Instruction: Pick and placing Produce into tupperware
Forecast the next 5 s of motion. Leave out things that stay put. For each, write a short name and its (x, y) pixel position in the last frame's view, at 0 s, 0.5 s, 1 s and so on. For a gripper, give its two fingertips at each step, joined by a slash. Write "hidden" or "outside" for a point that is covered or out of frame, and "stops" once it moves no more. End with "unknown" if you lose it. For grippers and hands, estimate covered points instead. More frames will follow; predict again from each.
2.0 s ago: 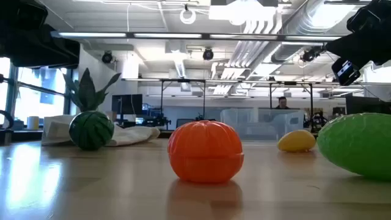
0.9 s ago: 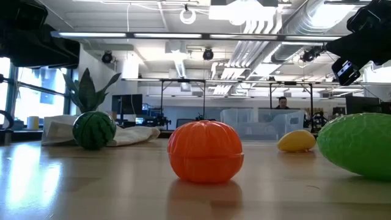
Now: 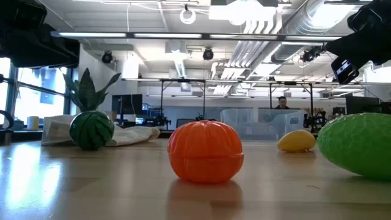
clear plastic tub: (262, 125) (262, 125) (262, 125) (262, 125) (262, 125) (262, 125) (262, 125) (262, 125) (259, 125) (242, 124) (224, 124)
robot's left gripper: (78, 61)/(70, 61) (85, 41)/(78, 37) outside outside outside outside outside (143, 26)/(141, 24) (144, 29)/(142, 27) stops
robot's right gripper: (325, 50)/(325, 50) (309, 31)/(309, 31) (311, 15)/(311, 15) outside outside outside (249, 18)/(249, 18) (247, 93)/(247, 93) (240, 135)/(240, 135) (215, 130)/(215, 130) (187, 128)/(187, 128)

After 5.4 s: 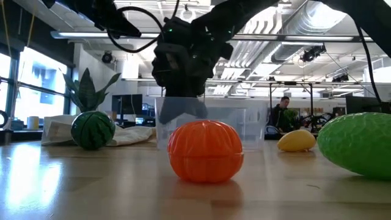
robot's left gripper: (141, 34)/(139, 32) (141, 34)/(140, 33) (141, 35)/(140, 33) (141, 35)/(140, 33) (126, 32)/(124, 31) (109, 13)/(108, 11) stops
robot's right gripper: (163, 124)/(163, 124) (171, 130)/(171, 130) (176, 131)/(176, 131) (175, 128)/(175, 128) (183, 68)/(183, 68) (219, 35)/(219, 35) (268, 54)/(268, 54) (288, 50)/(288, 50) (301, 59)/(301, 59) (327, 72)/(327, 72) (334, 74)/(334, 74)

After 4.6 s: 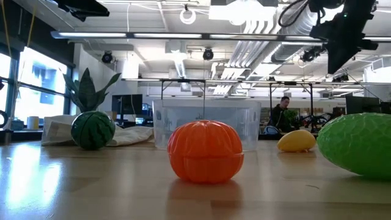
robot's left gripper: (109, 13)/(108, 11) (110, 12)/(109, 10) (97, 12)/(92, 11) (100, 20)/(96, 19) stops
robot's right gripper: (332, 73)/(332, 73) (334, 74)/(334, 74) (337, 74)/(337, 74) (349, 76)/(353, 76) (363, 104)/(372, 102) (349, 115)/(358, 114) (345, 120)/(354, 119) (345, 120)/(355, 118) (340, 126)/(358, 124) (339, 135)/(359, 132) (337, 140)/(356, 137)

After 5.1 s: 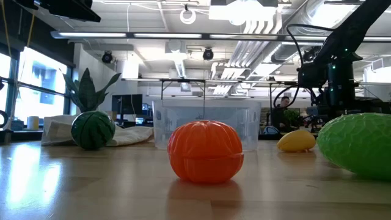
yellow toy lemon: hidden hidden hidden hidden (276, 52) (250, 39) (222, 71) (221, 114) (225, 128) (226, 132) (227, 133)
robot's right gripper: (337, 140)/(356, 137) (340, 139)/(355, 137) (339, 139)/(354, 136) (318, 120)/(331, 121) (277, 62)/(285, 69) (239, 13)/(244, 24) (213, 63)/(216, 69) (224, 118)/(224, 120) (226, 128)/(226, 128) (227, 136)/(227, 135) (231, 137)/(230, 136)

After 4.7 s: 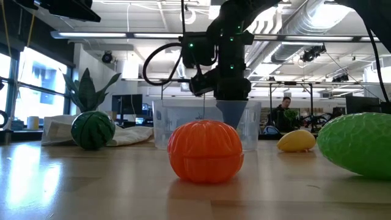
robot's right gripper: (230, 136)/(230, 136) (232, 137)/(232, 136) (230, 137)/(230, 136) (230, 136)/(230, 136) (223, 109)/(225, 112) (218, 80)/(219, 84) (231, 46)/(235, 52) (253, 19)/(262, 24) (322, 39)/(336, 43) (360, 53)/(382, 54) outside

